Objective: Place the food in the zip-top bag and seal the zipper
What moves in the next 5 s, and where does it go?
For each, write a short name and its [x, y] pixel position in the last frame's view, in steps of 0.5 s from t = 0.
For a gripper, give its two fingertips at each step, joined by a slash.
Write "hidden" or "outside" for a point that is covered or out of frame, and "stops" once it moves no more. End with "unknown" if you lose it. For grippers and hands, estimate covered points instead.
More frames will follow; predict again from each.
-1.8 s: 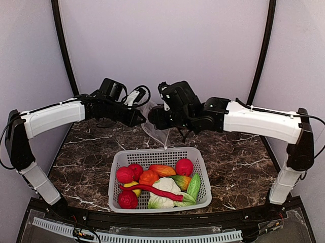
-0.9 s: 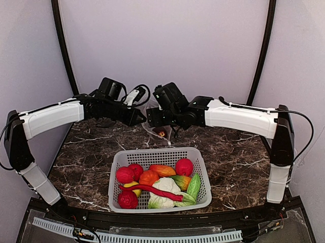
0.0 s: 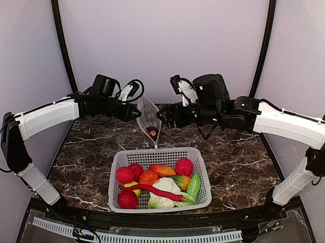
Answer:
clear zip-top bag: [149, 119] [148, 119] [147, 119] [147, 119] [146, 119] [146, 119] [146, 119] [148, 119] [149, 121] [152, 126] [155, 129]
dark purple round fruit: [152, 132] [151, 132] [150, 132] [149, 132] [149, 132] [149, 132] [149, 132] [149, 130] [146, 134] [148, 137] [150, 141]
long red chili pepper: [154, 191] [154, 191] [154, 189] [155, 188] [156, 176] [160, 158] [166, 142] [162, 135] [161, 126] [159, 125] [160, 130]
pinkish-red round fruit: [124, 175] [124, 175] [125, 172] [126, 170] [136, 165] [146, 161] stops
left gripper: [141, 113]/[141, 114] [141, 113]/[141, 114] [140, 112]/[140, 114] [140, 112]/[140, 114] [140, 112]/[140, 113] [140, 112]/[140, 113] [141, 112]/[141, 113] [141, 112]/[141, 113] [145, 113]/[145, 115] [152, 120]/[152, 121] [156, 124]/[156, 126]
right gripper: [158, 112]/[156, 116] [171, 183]/[167, 189] [171, 187]/[168, 193] [172, 192]/[169, 196] [175, 186]/[173, 190] [179, 173]/[176, 178] [179, 160]/[176, 164] [170, 152]/[167, 155] [165, 141]/[162, 144] [160, 132]/[158, 135] [161, 131]/[158, 133]

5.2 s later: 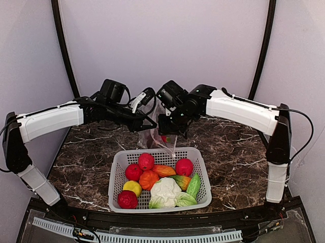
clear zip-top bag: [156, 130] [155, 129] [150, 124] [144, 119] stops
dark purple round fruit: [150, 142] [149, 141] [146, 138] [143, 135] stops
long red chili pepper: [161, 133] [160, 134] [153, 133] [147, 129] stops
white cauliflower with green leaves: [169, 194] [169, 194] [169, 194] [169, 195] [169, 195] [169, 195] [168, 195] [168, 194] [168, 190] [168, 166] [163, 132]
left gripper: [156, 125]/[156, 127] [153, 123]/[153, 124] [146, 116]/[146, 118] [140, 111]/[140, 112] [140, 111]/[140, 112] [140, 111]/[140, 112] [140, 111]/[140, 112] [140, 111]/[140, 112] [140, 111]/[140, 112] [142, 110]/[142, 112] [143, 111]/[143, 112]
right gripper: [161, 131]/[159, 133] [161, 128]/[158, 131] [164, 129]/[162, 133] [167, 170]/[163, 175] [168, 181]/[164, 186] [169, 182]/[165, 187] [168, 182]/[165, 187] [167, 183]/[164, 187] [167, 179]/[164, 183] [169, 155]/[167, 158] [167, 121]/[165, 123]

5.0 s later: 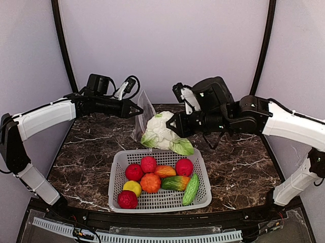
clear zip-top bag: [145, 120] [145, 122] [144, 123] [141, 125] [137, 126] [135, 128] [135, 127] [134, 126] [138, 126] [142, 125] [142, 125]
dark purple round fruit: [142, 136] [143, 137] [142, 137] [139, 139] [134, 142] [129, 144] [129, 143] [128, 142] [132, 140] [136, 139] [136, 140]
long red chili pepper: [148, 131] [149, 132] [149, 131] [145, 134] [140, 136] [137, 139] [136, 138] [135, 137] [139, 137] [142, 137] [143, 138]
white cauliflower with green leaves: [164, 133] [156, 116] [161, 111] [166, 108] [160, 114] [157, 118] [163, 113] [171, 140] [166, 170] [162, 195] [162, 195]
right gripper: [168, 122]/[166, 125] [158, 106]/[156, 109] [156, 104]/[155, 107] [158, 102]/[156, 105] [153, 106]/[151, 109] [151, 108]/[149, 111] [163, 102]/[161, 105] [173, 129]/[171, 132] [166, 143]/[163, 148] [159, 149]/[156, 155] [156, 116]/[154, 121]

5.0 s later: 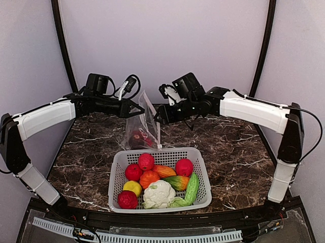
clear zip-top bag: [142, 125] [143, 125] [146, 120] [167, 108] [165, 120] [164, 119] stops
dark purple round fruit: [136, 140] [137, 140] [139, 138] [175, 127] [173, 137] stops
long red chili pepper: [143, 138] [143, 137] [146, 133] [177, 121] [176, 132] stops
white cauliflower with green leaves: [162, 195] [162, 195] [162, 195] [162, 195] [162, 195] [162, 195] [162, 195] [162, 195] [163, 195] [164, 195] [159, 165]
left gripper: [145, 110]/[145, 112] [145, 110]/[145, 112] [143, 110]/[143, 112] [146, 101]/[146, 103] [147, 118]/[147, 120] [138, 122]/[139, 125] [142, 173]/[144, 179] [151, 188]/[154, 193] [153, 189]/[154, 193] [154, 188]/[154, 191] [148, 159]/[148, 162]
right gripper: [156, 114]/[154, 118] [154, 115]/[153, 117] [162, 108]/[162, 109] [180, 88]/[180, 89] [175, 105]/[175, 106] [170, 105]/[170, 106] [169, 102]/[169, 103] stops

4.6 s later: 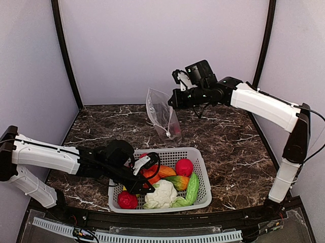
clear zip-top bag: [163, 116] [164, 117] [165, 117] [165, 117] [163, 119] [163, 123] [164, 127] [165, 128] stops
dark purple round fruit: [172, 137] [172, 136] [173, 136] [173, 135] [174, 133] [177, 136] [179, 139] stops
long red chili pepper: [176, 130] [176, 130] [176, 130] [176, 129] [176, 130] [175, 134] [174, 138] [174, 137] stops
white cauliflower with green leaves: [164, 195] [158, 155] [152, 116] [153, 115] [153, 115] [155, 117] [158, 121] [160, 127] [163, 136] stops
left gripper: [154, 188]/[154, 191] [145, 149]/[145, 152] [137, 111]/[137, 114] [142, 110]/[142, 112] [144, 110]/[144, 112] [149, 111]/[149, 113] [153, 112]/[153, 115] [149, 114]/[151, 118] [142, 115]/[144, 118] [144, 133]/[146, 136] [149, 135]/[150, 137]
right gripper: [168, 102]/[168, 103] [169, 102]/[169, 104] [170, 103]/[170, 104] [169, 103]/[169, 104] [162, 105]/[162, 106] [157, 108]/[157, 109] [153, 111]/[153, 112] [156, 110]/[156, 112] [159, 110]/[159, 112] stops

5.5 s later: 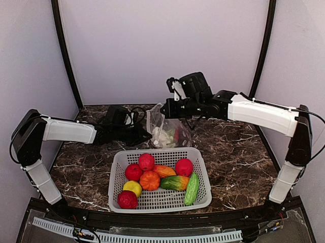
clear zip-top bag: [167, 129] [174, 108] [173, 111] [172, 114] [171, 116] [170, 118] stops
dark purple round fruit: [182, 139] [181, 133] [180, 134] [180, 137] stops
long red chili pepper: [176, 135] [179, 123] [178, 126] [178, 128] [177, 128] [176, 128] stops
white cauliflower with green leaves: [164, 136] [171, 121] [172, 124] [170, 127] [169, 129] [168, 132] stops
left gripper: [152, 136]/[152, 137] [159, 101]/[159, 102] [157, 104]/[157, 105] [149, 103]/[151, 106] [132, 129]/[134, 133] [137, 161]/[139, 166] [145, 170]/[147, 176] [150, 175]/[152, 181] [155, 178]/[156, 184] [154, 175]/[155, 180] [150, 169]/[151, 173]
right gripper: [160, 109]/[160, 111] [188, 89]/[188, 90] [186, 94]/[186, 96] [183, 96]/[183, 97] [181, 97]/[181, 99] [179, 99]/[179, 101] [179, 99]/[179, 101] stops

